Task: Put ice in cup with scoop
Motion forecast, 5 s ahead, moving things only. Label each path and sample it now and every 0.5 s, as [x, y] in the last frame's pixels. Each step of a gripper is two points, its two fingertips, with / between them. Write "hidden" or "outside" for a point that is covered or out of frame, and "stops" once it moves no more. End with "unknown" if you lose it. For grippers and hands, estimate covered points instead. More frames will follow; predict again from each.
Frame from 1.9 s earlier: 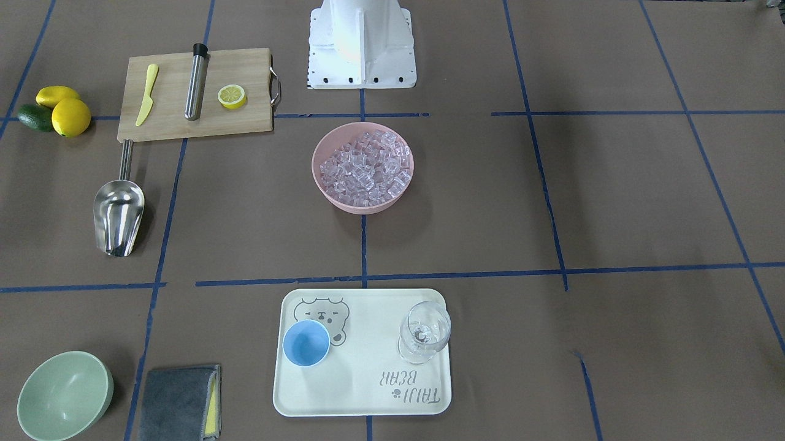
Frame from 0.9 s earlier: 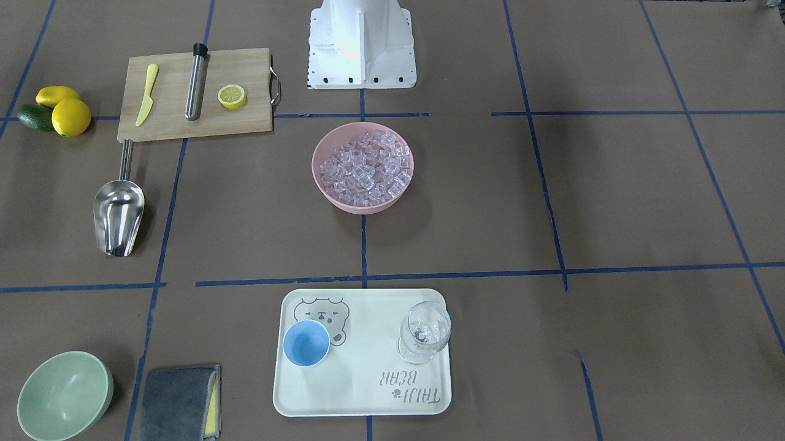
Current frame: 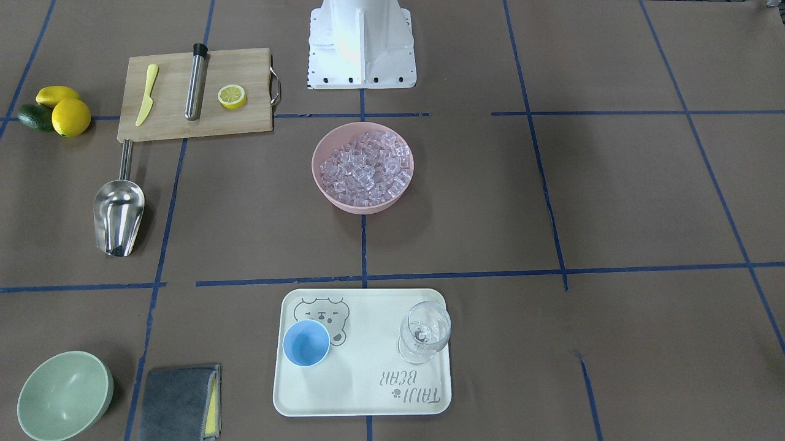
robot's left gripper: outside outside [778, 223]/[722, 191] [611, 212]/[579, 170] [506, 196]/[485, 153] [459, 192]/[446, 152] [423, 188]/[415, 152] [411, 189]/[404, 155] stops
robot's right gripper: outside outside outside outside outside outside outside outside outside [61, 154]/[8, 162] [117, 152]/[71, 156]

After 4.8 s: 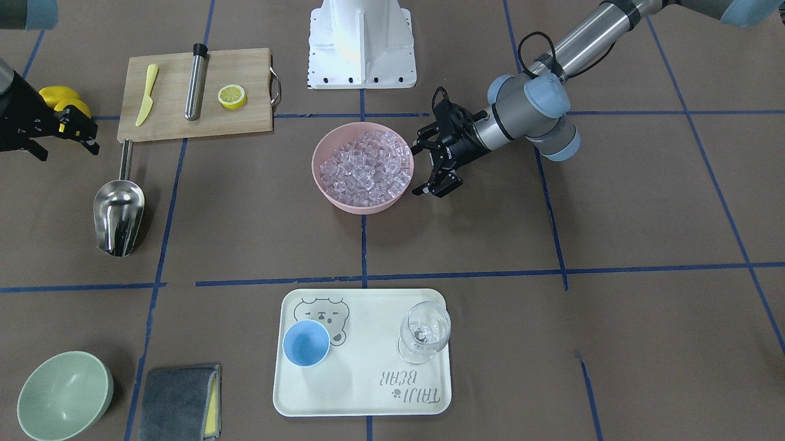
metal scoop: [119, 207] [119, 207] [119, 207] [120, 207] [126, 205] [132, 203] [165, 187] [204, 169] [243, 150] [276, 136] [304, 125]
robot's right gripper: [95, 152]/[47, 157] [134, 153]/[90, 154] [149, 153]/[107, 155] [152, 159]/[118, 161] [137, 163]/[127, 164] [134, 160]/[123, 162] [137, 161]/[127, 167] [157, 147]/[148, 154] [196, 121]/[188, 128] [227, 92]/[219, 98] [254, 79]/[247, 85]

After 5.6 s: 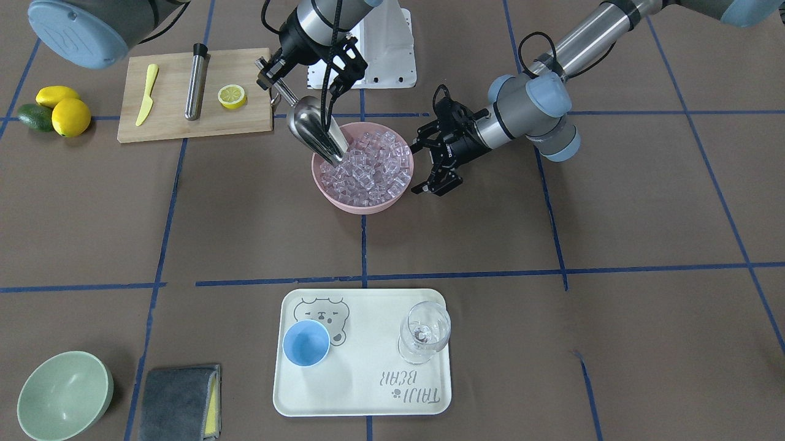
metal scoop: [313, 125] [321, 127] [330, 130] [337, 133] [342, 139] [348, 145] [356, 154] [360, 156] [359, 155] [355, 153] [350, 151]
clear ice cube: [351, 149] hidden hidden hidden hidden hidden hidden [285, 96] [297, 89] hidden hidden
clear ice cube: [329, 168] [329, 168] [329, 168] [329, 168] [329, 168] [329, 168] [323, 162] [288, 136] [277, 132] stops
clear ice cube: [394, 167] [394, 167] [394, 167] [394, 167] [394, 167] [394, 167] [403, 169] [405, 169] [420, 162] [428, 158] [428, 158]
clear ice cube: [365, 178] [365, 178] [365, 178] [366, 178] [368, 178] [371, 179] [383, 184] [387, 184] [386, 180] [382, 175] [376, 171]
robot's right gripper: [268, 80]/[262, 86] [273, 78]/[267, 84] [282, 90]/[277, 96] [280, 95]/[274, 101] [277, 99]/[272, 105] [296, 108]/[291, 114] [304, 118]/[300, 124] [310, 124]/[306, 130] [309, 125]/[304, 131] [295, 124]/[290, 130] [298, 126]/[292, 132]

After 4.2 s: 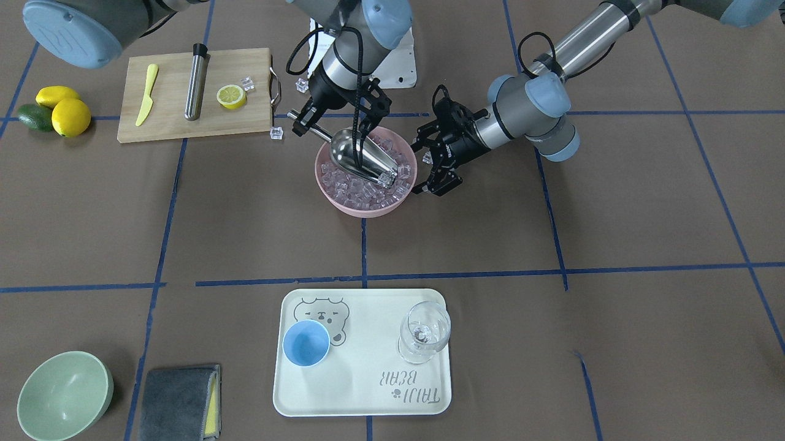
metal scoop: [358, 154] [353, 152] [348, 150] [317, 184] [276, 234] [247, 273] [243, 292] [240, 304] [240, 302] stops
clear ice cube: [385, 178] [379, 173] [373, 169] [335, 195] [281, 235] [247, 261] hidden hidden hidden hidden [315, 342]
robot's right gripper: [302, 126]/[297, 132] [293, 125]/[288, 131] [300, 124]/[293, 130] [282, 135]/[272, 140] [239, 174]/[228, 179] [201, 232]/[190, 239] [186, 244]/[175, 252] [179, 238]/[169, 247] [181, 231]/[170, 240] stops

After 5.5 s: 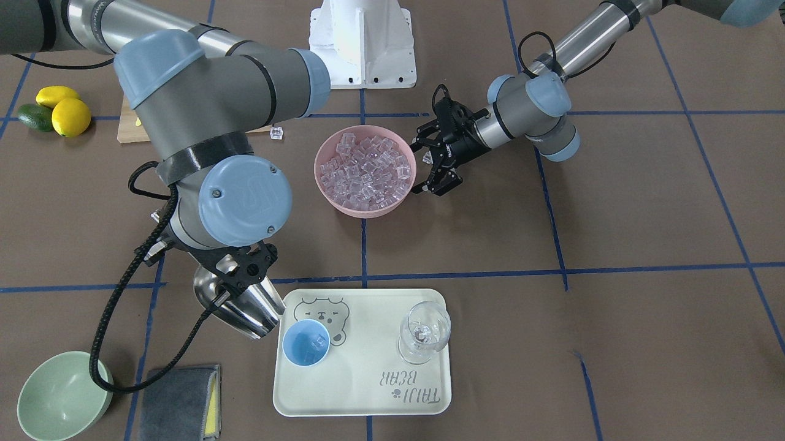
metal scoop: [234, 296] [180, 261] [125, 226] [94, 197] [103, 194] [120, 196] [135, 201] [145, 203] stops
robot's left gripper: [412, 192]/[404, 156] [412, 192]/[404, 156] [412, 191]/[404, 156] [417, 194]/[409, 159] [418, 195]/[410, 160] [418, 195]/[410, 160] [418, 195]/[410, 160] [418, 195]/[409, 160] [421, 197]/[412, 162] [433, 203]/[422, 168] [463, 215]/[451, 178]
robot's right gripper: [176, 226]/[165, 235] [149, 207]/[137, 215] [109, 157]/[95, 162] [98, 126]/[84, 128] [112, 132]/[100, 132] [150, 147]/[140, 147] [168, 155]/[157, 154] [178, 154]/[150, 152] [163, 163]/[119, 162] [84, 171]/[31, 177] outside

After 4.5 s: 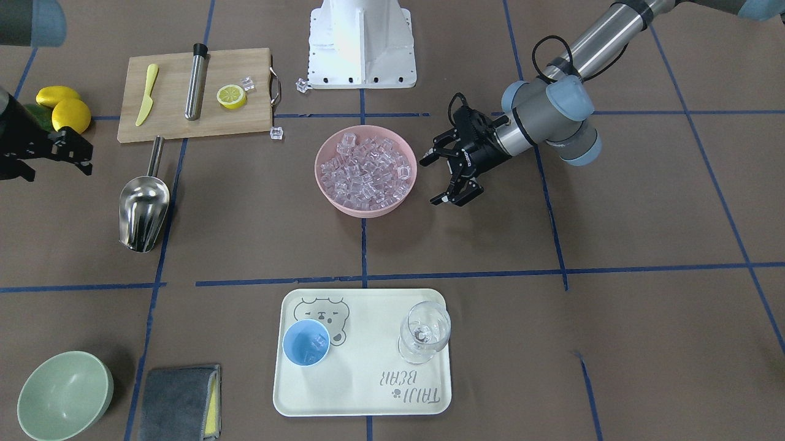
robot's left gripper: [432, 203]/[422, 168] [463, 214]/[451, 177] [522, 248]/[501, 209] [630, 280]/[590, 246] outside/[738, 241] outside outside outside stops
robot's right gripper: [86, 171]/[33, 177] outside outside outside outside outside outside outside outside outside outside

